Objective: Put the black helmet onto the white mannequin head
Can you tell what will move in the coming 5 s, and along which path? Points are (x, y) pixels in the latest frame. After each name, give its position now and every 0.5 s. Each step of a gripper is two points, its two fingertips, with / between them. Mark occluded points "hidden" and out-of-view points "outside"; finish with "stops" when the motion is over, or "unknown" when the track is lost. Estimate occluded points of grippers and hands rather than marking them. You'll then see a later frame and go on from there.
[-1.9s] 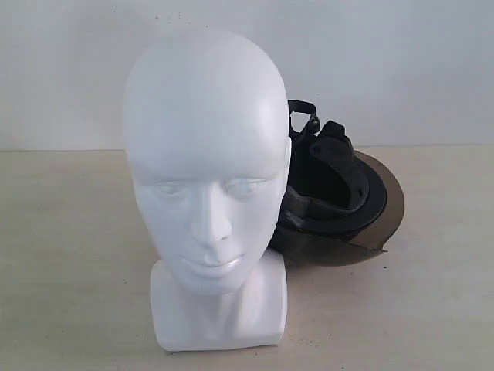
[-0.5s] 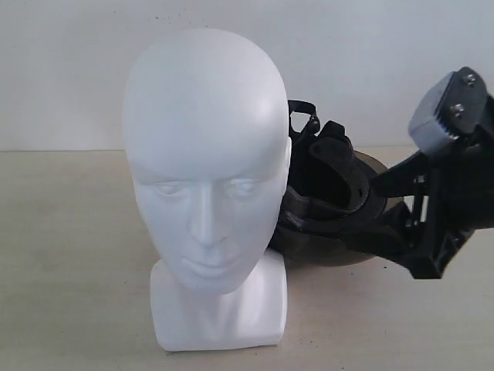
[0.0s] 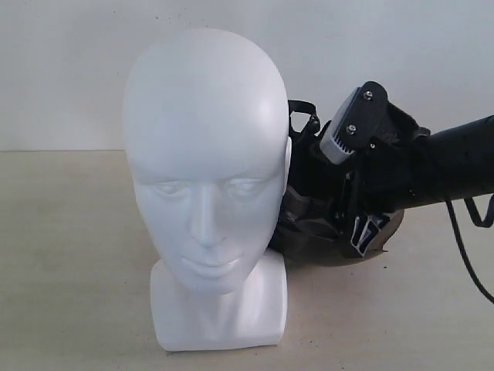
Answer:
black helmet with visor: (310, 196) (310, 196) (310, 196) (310, 196) (310, 196) (310, 196) (310, 196) (339, 194) (367, 197) (378, 206) (382, 211)
black robot gripper: (298, 226)/(316, 189) (286, 241)/(303, 201) (289, 248)/(300, 208) (278, 241)/(292, 205) (278, 247)/(289, 210) (278, 247)/(287, 214) (279, 240)/(286, 219) (293, 231)/(300, 214) (312, 229)/(320, 213) (321, 228)/(330, 211) (315, 223)/(326, 205)

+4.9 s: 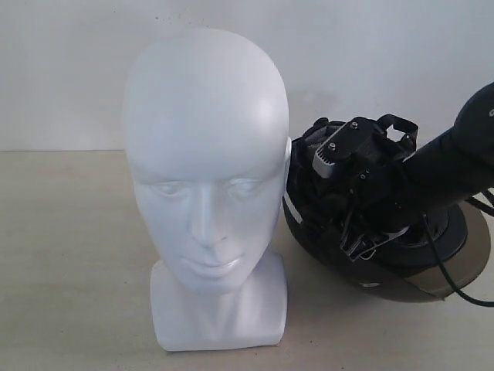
black helmet with visor: (382, 211) (382, 211) (390, 218) (393, 231) (381, 252) (376, 209) (390, 127) (412, 87) (429, 70) (410, 59) (407, 19)
black robot gripper: (317, 220)/(328, 203) (307, 232)/(318, 214) (313, 222)/(325, 206) (316, 209)/(329, 196) (306, 178)/(324, 176) (316, 114)/(337, 120) (364, 23)/(386, 32) outside outside outside outside

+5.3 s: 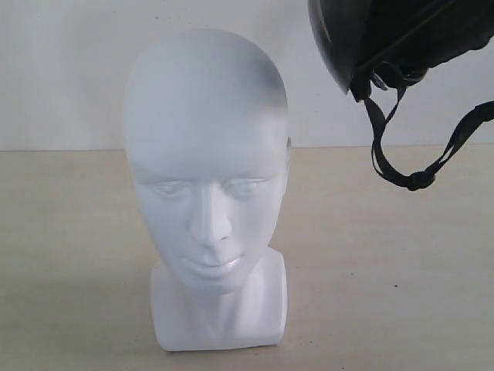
black helmet with visor: (409, 0) hidden hidden hidden hidden (195, 0) (156, 0) (141, 0) (104, 0) (96, 0) (104, 0)

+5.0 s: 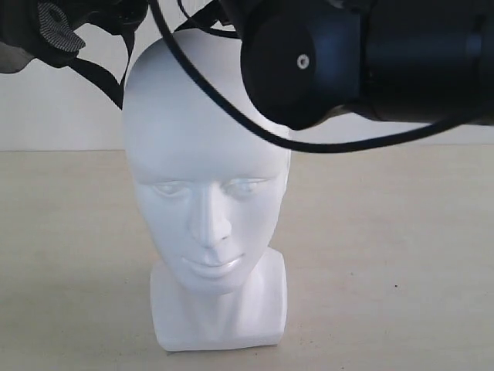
black helmet with visor: (104, 0) (112, 0) (120, 0) (127, 0) (130, 0) (132, 2) (136, 7) (139, 12) (146, 16) (150, 21) (154, 26)
black robot gripper: outside outside outside (212, 0)/(220, 0) (222, 0)/(230, 5) (232, 0)/(239, 9) (241, 0)/(249, 12) (251, 0)/(259, 15) (257, 0)/(265, 21) (260, 0)/(268, 26) (264, 0)/(272, 32)

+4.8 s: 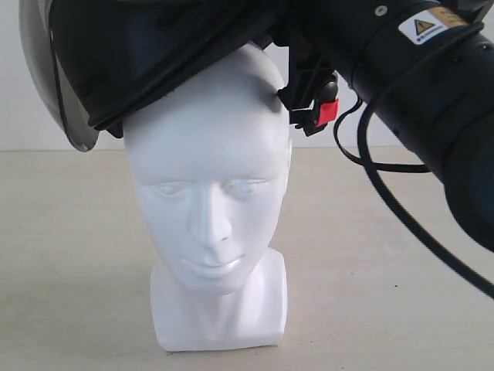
black helmet with visor: (152, 25) (157, 28) (161, 29) (166, 31) (170, 32) (167, 70) (175, 98) (183, 109) (182, 111) stops
black robot gripper: (262, 0)/(270, 29) (266, 0)/(274, 35) (270, 0)/(278, 39) (273, 6)/(281, 44) (276, 12)/(284, 50) (275, 17)/(288, 70) (287, 35)/(307, 98) (298, 48)/(321, 117) (301, 55)/(323, 140) (343, 52)/(372, 147) (450, 69)/(460, 147)

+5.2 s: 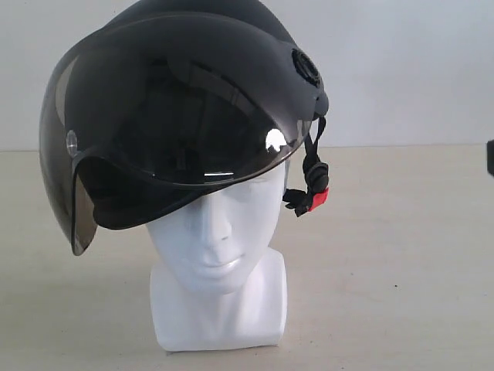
black robot gripper: (492, 85)/(487, 155) (452, 209)/(459, 174) (400, 216)/(415, 188) (348, 224)/(370, 203) (345, 239)/(360, 213) (354, 255)/(358, 223) (368, 278)/(374, 240) outside (336, 285)/(343, 253) (325, 188)/(351, 174) (303, 198)/(333, 185)

